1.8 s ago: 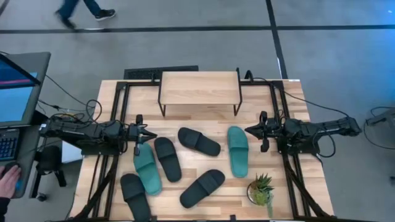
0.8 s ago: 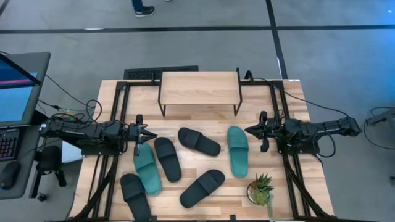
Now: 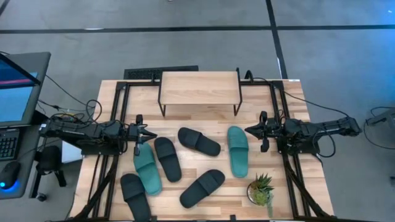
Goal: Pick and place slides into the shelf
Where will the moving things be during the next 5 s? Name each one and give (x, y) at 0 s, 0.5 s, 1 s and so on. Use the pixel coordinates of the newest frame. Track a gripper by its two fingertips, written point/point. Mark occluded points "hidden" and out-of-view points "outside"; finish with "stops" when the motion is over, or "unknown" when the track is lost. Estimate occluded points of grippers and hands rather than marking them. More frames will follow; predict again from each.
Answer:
robot's left gripper: (158, 136)/(158, 136) (158, 136)/(158, 136) (157, 138)/(157, 139) (156, 125)/(156, 125) (156, 123)/(156, 123) (150, 125)/(150, 126) (138, 123)/(138, 123) (152, 131)/(152, 132) (160, 147)/(159, 148) (163, 152)/(163, 152) (170, 153)/(170, 154)
robot's right gripper: (245, 129)/(245, 129) (245, 129)/(245, 129) (245, 129)/(245, 129) (245, 128)/(245, 128) (252, 115)/(252, 115) (267, 109)/(267, 109) (262, 111)/(262, 111) (249, 114)/(249, 114) (249, 134)/(248, 133) (237, 143)/(236, 138) (236, 155)/(237, 150)

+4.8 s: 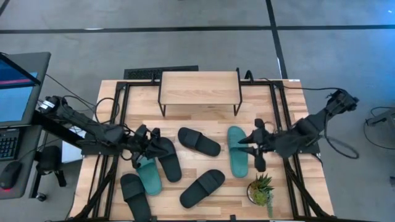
robot's left gripper: (169, 152)/(169, 153) (169, 156)/(169, 157) (166, 152)/(166, 153) (164, 147)/(164, 148) (164, 147)/(164, 147) (154, 161)/(154, 162) (156, 153)/(156, 154) (156, 151)/(156, 152) stops
robot's right gripper: (237, 149)/(238, 144) (235, 160)/(235, 155) (240, 156)/(241, 152) (242, 155)/(243, 151) (230, 161)/(231, 157) (231, 150)/(232, 146) (236, 149)/(237, 144) (238, 153)/(240, 148) (237, 153)/(239, 147) (239, 151)/(241, 146) (239, 149)/(241, 143)

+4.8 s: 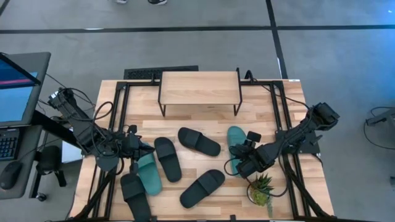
teal slide sandal: (238, 152) (238, 152) (238, 151) (238, 150) (235, 151) (232, 151) (228, 150) (225, 134) (225, 115) (225, 99) (225, 91)
robot's right gripper: (240, 151)/(241, 145) (239, 149)/(241, 143) (238, 146)/(240, 142) (238, 144)/(238, 144) (236, 144)/(236, 144) (235, 144)/(235, 144) (230, 141)/(230, 141) (226, 124)/(226, 124) (228, 103)/(228, 103) (227, 87)/(227, 87) (228, 79)/(228, 79)

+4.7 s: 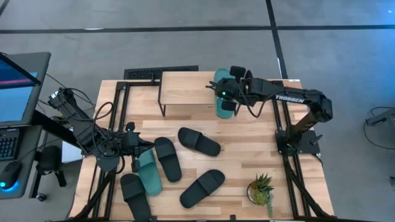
teal slide sandal: (224, 94) (226, 90) (229, 85) stops
robot's left gripper: (156, 145)/(156, 145) (156, 143)/(156, 143) (156, 140)/(156, 141) (155, 139)/(156, 139) (155, 139)/(156, 139) (155, 139)/(156, 140) (155, 139)/(156, 140) (156, 139)/(156, 140) (155, 139)/(156, 140) (155, 157)/(155, 157) (150, 170)/(150, 171)
robot's right gripper: (227, 83)/(227, 83) (228, 76)/(228, 76) (229, 74)/(229, 74) (228, 76)/(228, 76) (229, 75)/(229, 75) (230, 78)/(230, 75) (229, 80)/(229, 78) (229, 84)/(230, 78) (230, 84)/(232, 76) (230, 101)/(231, 92) (235, 124)/(235, 115)

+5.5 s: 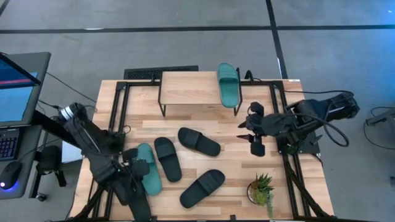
teal slide sandal: (147, 168) (147, 168) (147, 168) (147, 168) (148, 168) (148, 168) (146, 166) (151, 159) (168, 147) (187, 122) (196, 95)
robot's left gripper: (145, 172)/(145, 172) (146, 171)/(146, 172) (144, 166)/(146, 171) (142, 163)/(145, 169) (142, 162)/(145, 168) (142, 157)/(145, 163) (142, 158)/(142, 158) (146, 155)/(146, 155) (166, 137)/(166, 137) (184, 106)/(184, 106) (195, 80)/(195, 80)
robot's right gripper: (238, 136)/(238, 127) (238, 144)/(237, 135) (238, 143)/(237, 134) (238, 143)/(237, 134) (238, 143)/(238, 134) (238, 142)/(237, 134) (238, 142)/(237, 134) (237, 141)/(237, 133) (244, 142)/(244, 134) (257, 132)/(256, 123) (265, 119)/(265, 110)

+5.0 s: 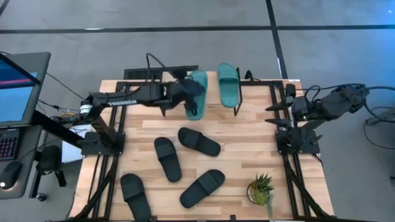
teal slide sandal: (196, 95) (200, 86) (204, 84) (210, 83) stops
robot's left gripper: (195, 80)/(195, 80) (200, 74)/(200, 74) (202, 71)/(202, 71) (208, 70)/(208, 70) (206, 73)/(206, 73) (208, 73)/(208, 73) (210, 75)/(210, 75) (211, 76)/(211, 77) (210, 74)/(211, 78) (210, 75)/(211, 80) (212, 80)/(213, 85)
robot's right gripper: (265, 119)/(265, 110) (264, 109)/(265, 100) (268, 107)/(268, 98) stops

